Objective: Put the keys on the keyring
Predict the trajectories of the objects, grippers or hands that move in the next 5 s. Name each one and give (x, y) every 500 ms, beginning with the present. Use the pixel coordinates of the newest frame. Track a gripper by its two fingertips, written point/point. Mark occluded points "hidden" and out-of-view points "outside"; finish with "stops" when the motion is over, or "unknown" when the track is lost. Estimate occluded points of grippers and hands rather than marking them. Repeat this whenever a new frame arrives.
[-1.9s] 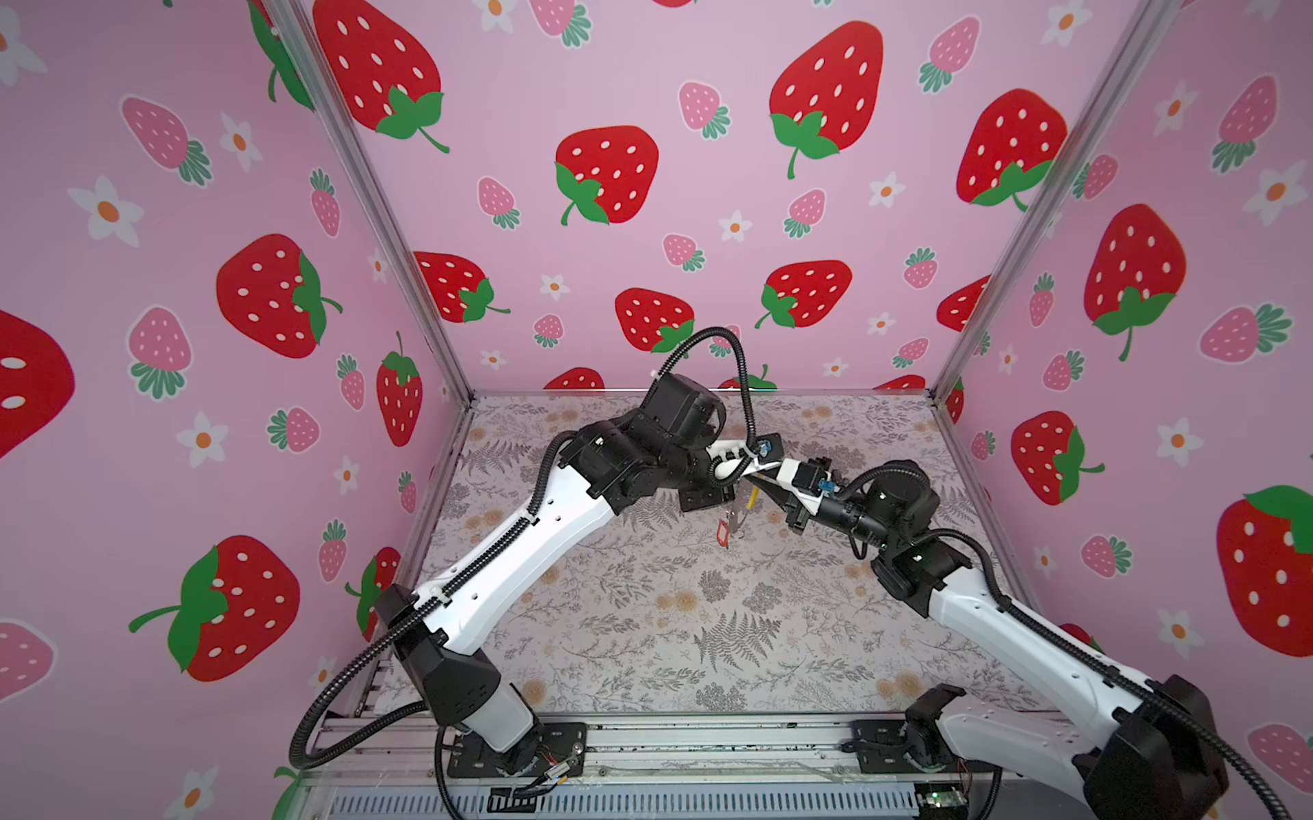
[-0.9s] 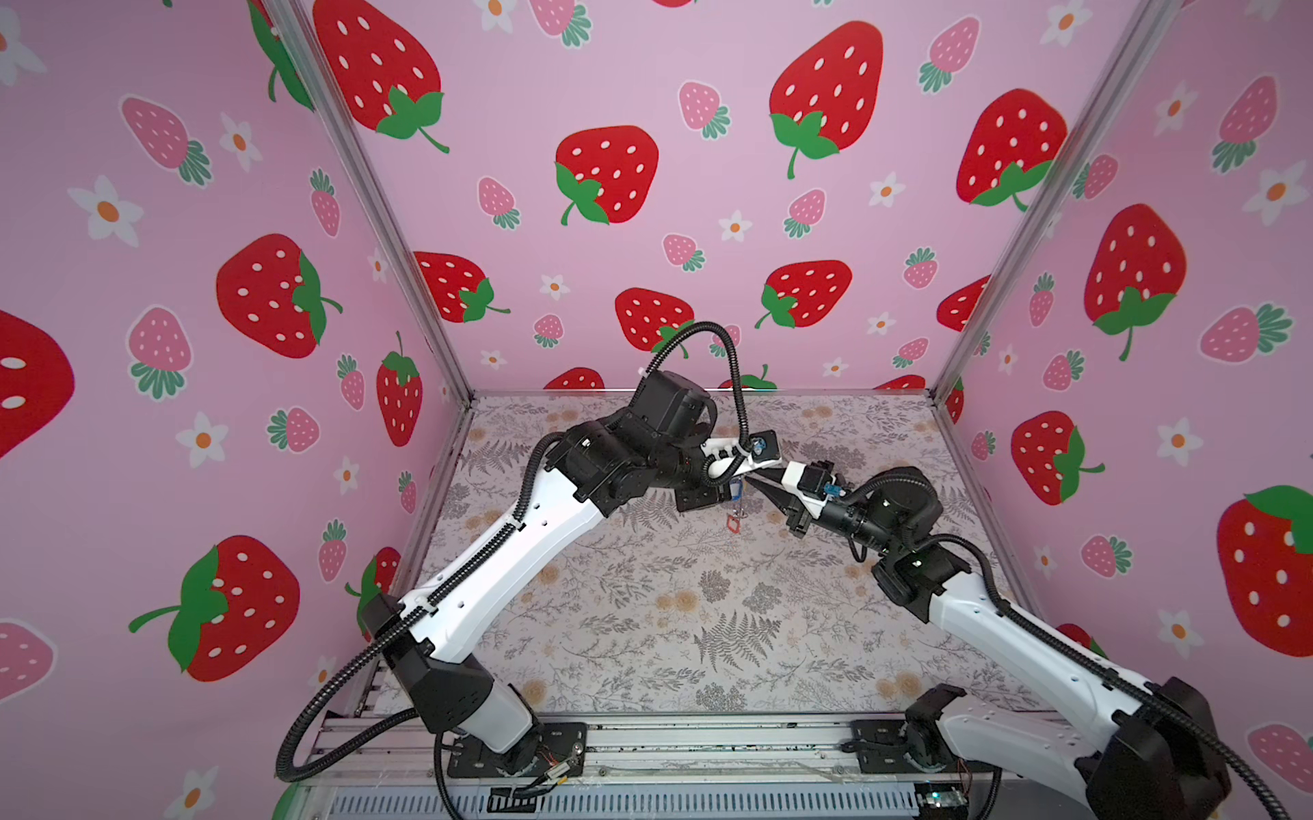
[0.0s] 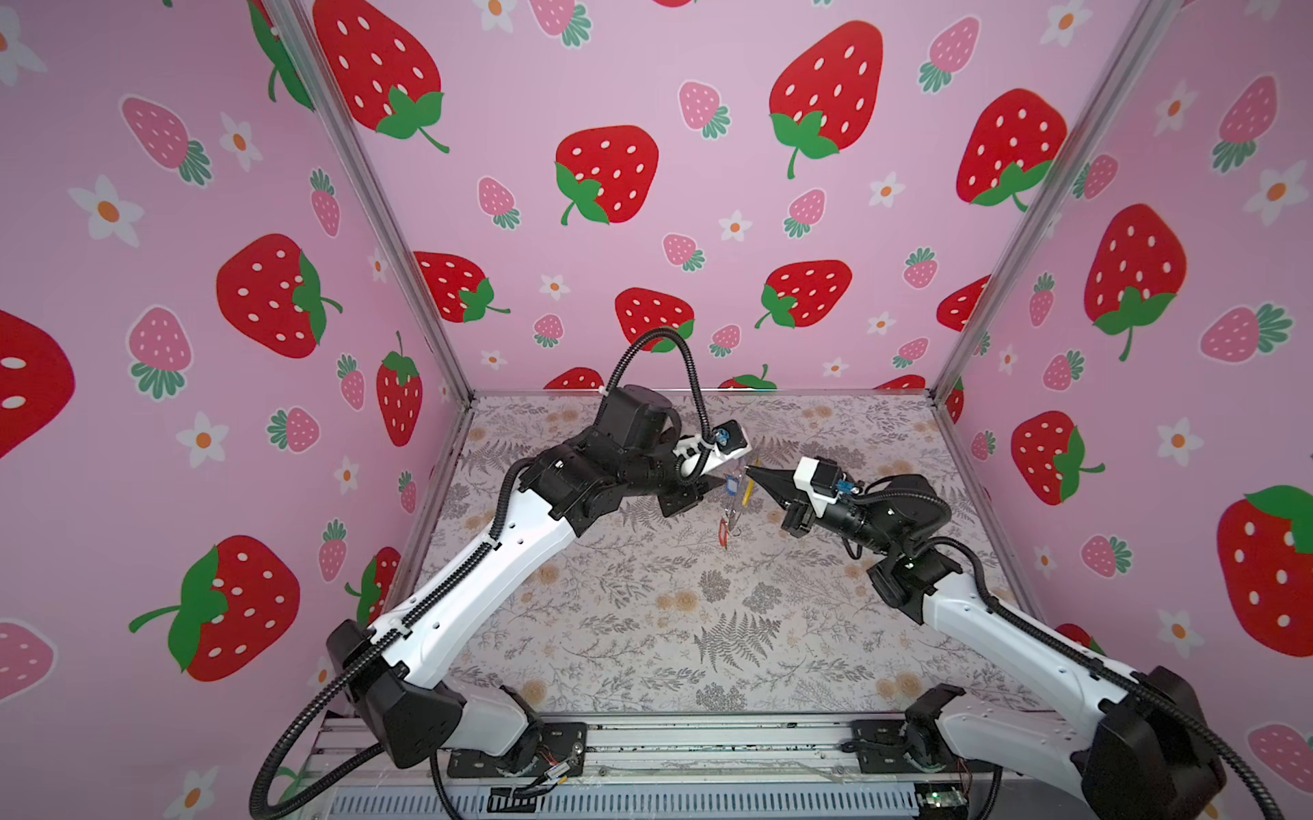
key with red tag: (724, 531) (741, 523) (750, 525) (753, 521) (730, 531) (724, 539) (729, 535) (728, 527) (730, 525) (741, 531) (741, 533)
robot's left gripper: (720, 459)/(727, 479) (730, 463)/(735, 474) (739, 476)/(740, 478) (744, 480)/(745, 487) (717, 458)/(722, 473) (727, 463)/(731, 478) (732, 476)/(733, 477) stops

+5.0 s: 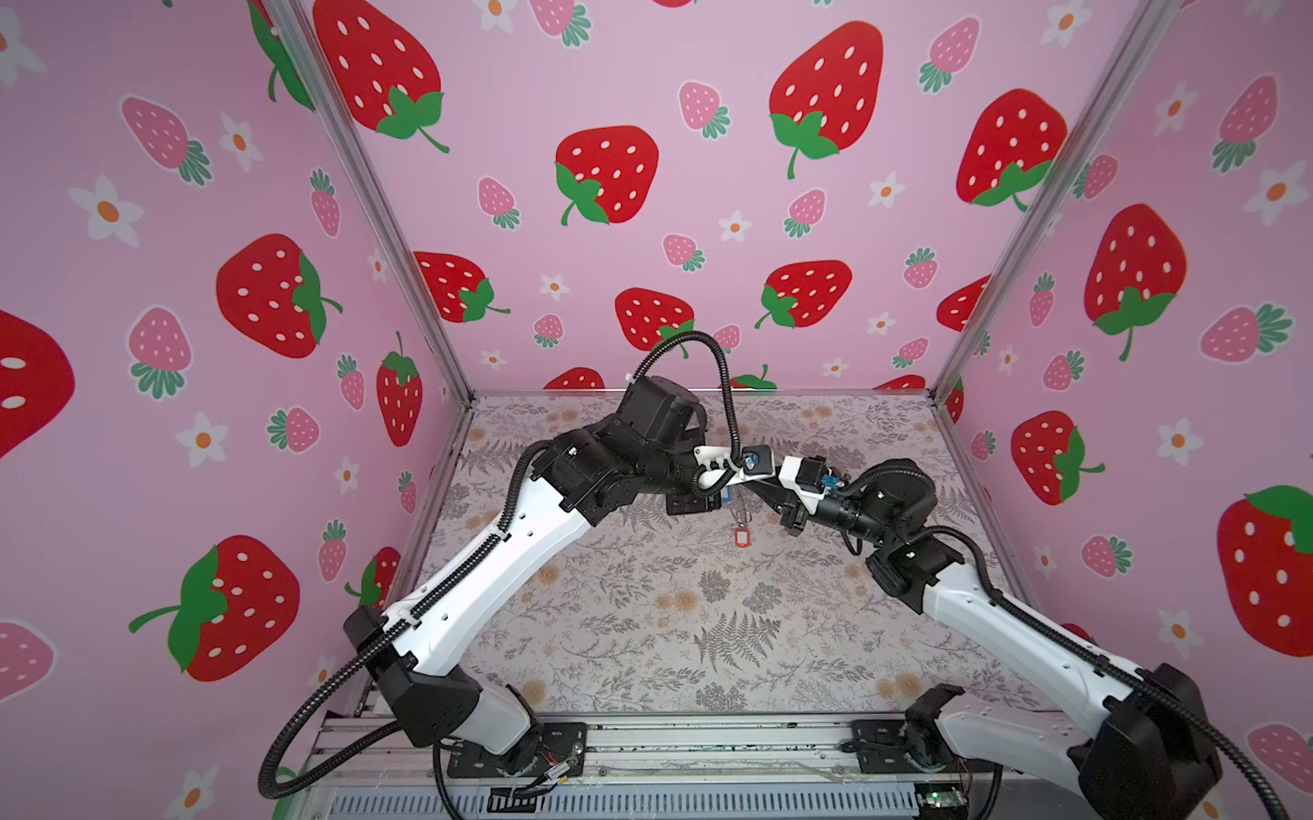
robot's left gripper: (737, 474)/(737, 474) (736, 472)/(736, 472) (709, 453)/(715, 473) (721, 463)/(726, 480) (729, 478)/(729, 479) (737, 482)/(737, 483) (739, 489)/(739, 490) (736, 493)/(737, 494) (710, 473)/(714, 492) (719, 467)/(722, 480) (724, 470)/(726, 479)

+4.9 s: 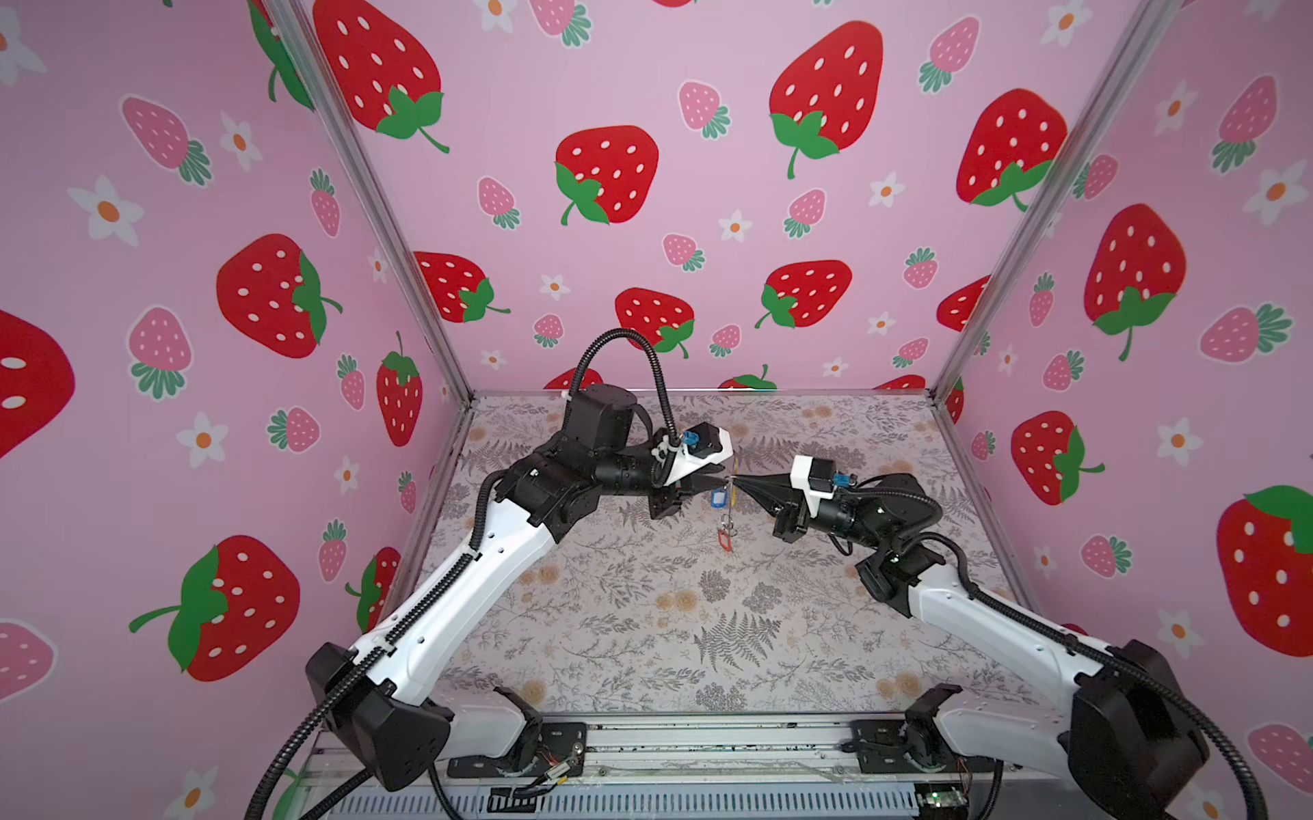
robot's left gripper: (723, 468)/(725, 480) (727, 472)/(727, 477) (728, 472)/(728, 472) (726, 468)/(726, 469) (726, 469)/(726, 469) (726, 472)/(726, 472) (726, 472)/(726, 473) (729, 475)/(729, 475) (723, 457)/(726, 475) (699, 446)/(707, 465) (711, 449)/(716, 459)

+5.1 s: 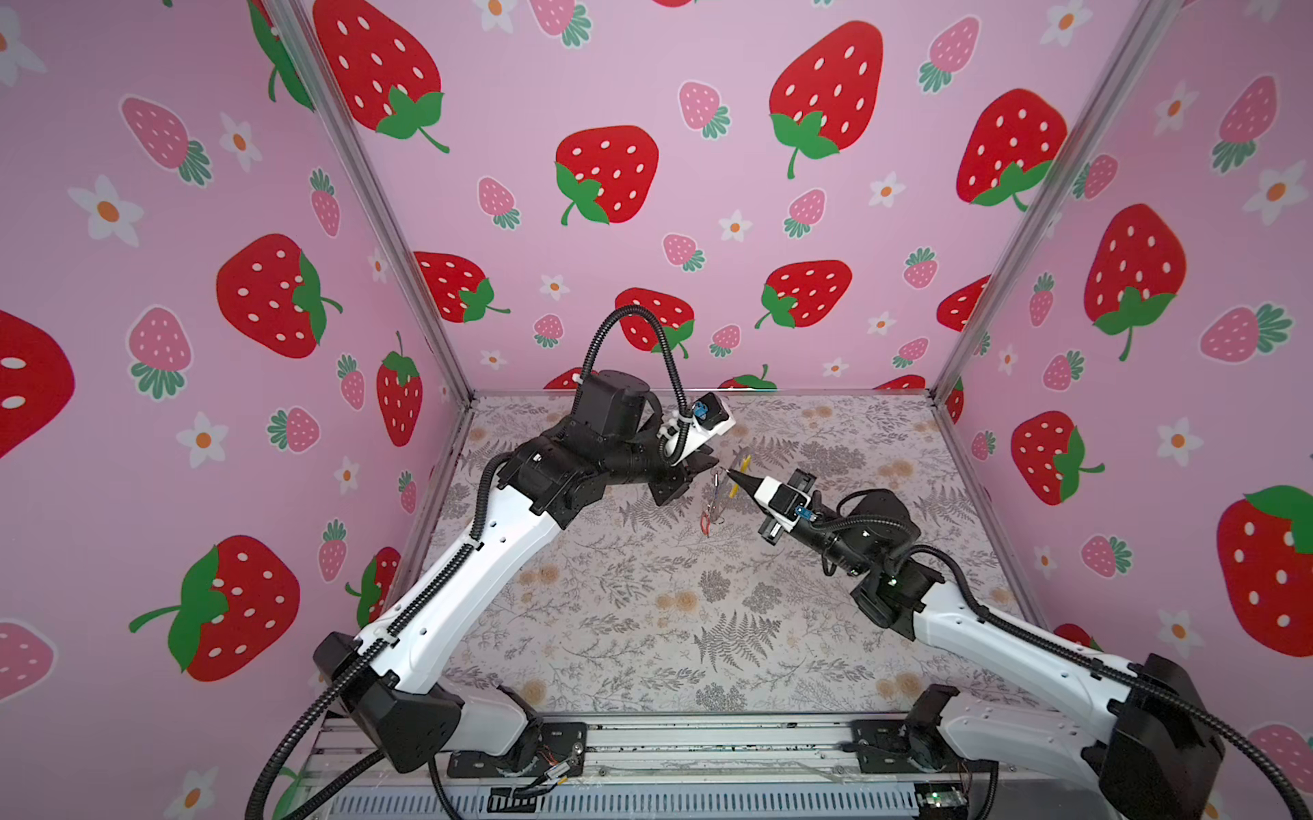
key with red tag: (706, 521) (708, 517) (713, 518) (724, 516) (738, 512) (751, 508) (726, 510) (724, 515) (723, 511) (724, 513) (722, 523)
robot's left gripper: (713, 450)/(717, 459) (712, 450)/(718, 462) (705, 444)/(713, 462) (716, 455)/(721, 466) (723, 461)/(729, 476) (710, 472)/(721, 495) (719, 462)/(729, 483) (722, 463)/(728, 475) (725, 460)/(733, 477) (726, 468)/(727, 470) (724, 466)/(725, 468)

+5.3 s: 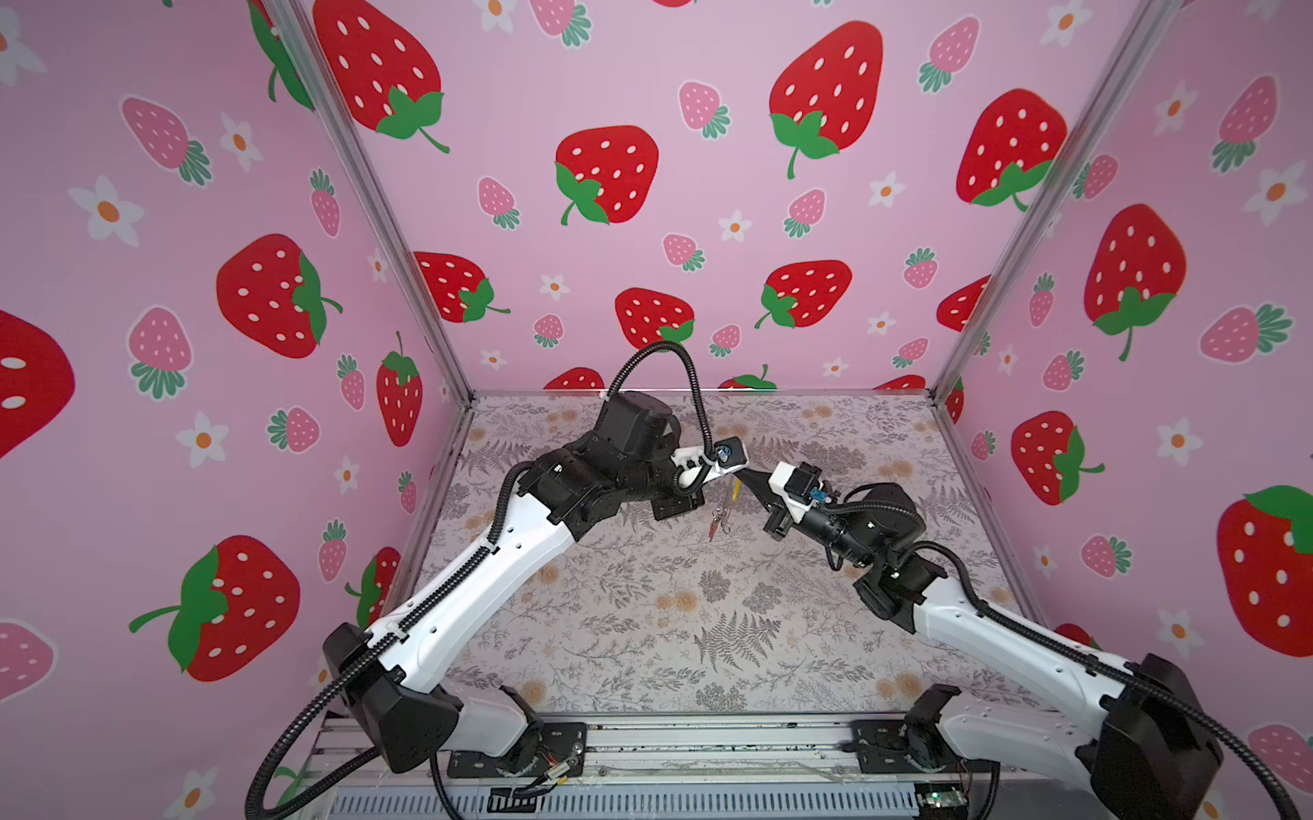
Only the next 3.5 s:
metal keyring with yellow sleeve: (728, 490) (726, 498) (723, 497) (721, 504) (718, 517) (753, 521) (687, 515) (672, 511)
key with red tag: (716, 527) (706, 527) (703, 524) (702, 530) (704, 541) (741, 558) (665, 539) (656, 540)
robot's left gripper: (715, 472)/(716, 474) (717, 472)/(717, 473) (709, 466)/(710, 467) (707, 462)/(707, 464) (716, 491)/(716, 493) (716, 489)/(717, 490) (651, 503)/(652, 504) (632, 515)/(637, 520)
robot's right gripper: (737, 466)/(737, 466) (734, 468)/(734, 468) (732, 469)/(732, 469) (726, 470)/(732, 459) (784, 483)/(813, 464) (815, 464)/(848, 451) (797, 473)/(828, 458) (799, 478)/(830, 462)

